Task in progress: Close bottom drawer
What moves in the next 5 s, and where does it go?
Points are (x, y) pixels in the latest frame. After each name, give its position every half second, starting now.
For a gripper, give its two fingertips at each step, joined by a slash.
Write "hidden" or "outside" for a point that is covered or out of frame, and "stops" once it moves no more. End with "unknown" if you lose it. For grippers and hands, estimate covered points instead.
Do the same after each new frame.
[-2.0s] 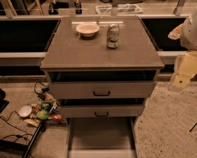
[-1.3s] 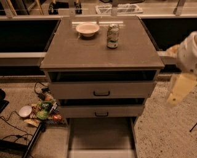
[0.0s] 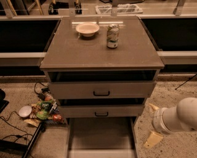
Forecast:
grey drawer with black handle: (102, 142) (102, 142) (102, 142) (102, 142) (102, 142) (102, 142) (102, 142) (102, 142) (102, 142) (102, 139) (102, 131)
robot gripper with yellow fingers: (149, 104)/(146, 146) (147, 106)/(143, 146) (146, 115)/(140, 151) (146, 129)/(140, 157) outside outside outside outside outside outside (116, 157)/(116, 157)

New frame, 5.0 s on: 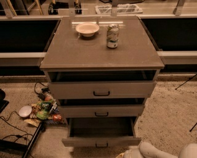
grey drawer with black handle: (102, 131) (102, 131) (102, 130) (102, 127) (101, 124) (101, 122) stops
robot gripper with yellow fingers: (116, 157)/(116, 157) (115, 157)/(115, 157) (112, 152)/(113, 153) (111, 144)/(112, 147) (113, 138)/(113, 141) (114, 134)/(114, 137) (114, 134)/(114, 137) (113, 130)/(114, 133) (114, 127)/(115, 130) stops

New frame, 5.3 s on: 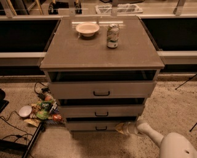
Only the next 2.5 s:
robot gripper with yellow fingers: (115, 127)/(116, 130) (115, 128)/(115, 131) (120, 136)/(121, 140) (130, 146)/(131, 150) (144, 144)/(145, 148) (152, 132)/(153, 136)

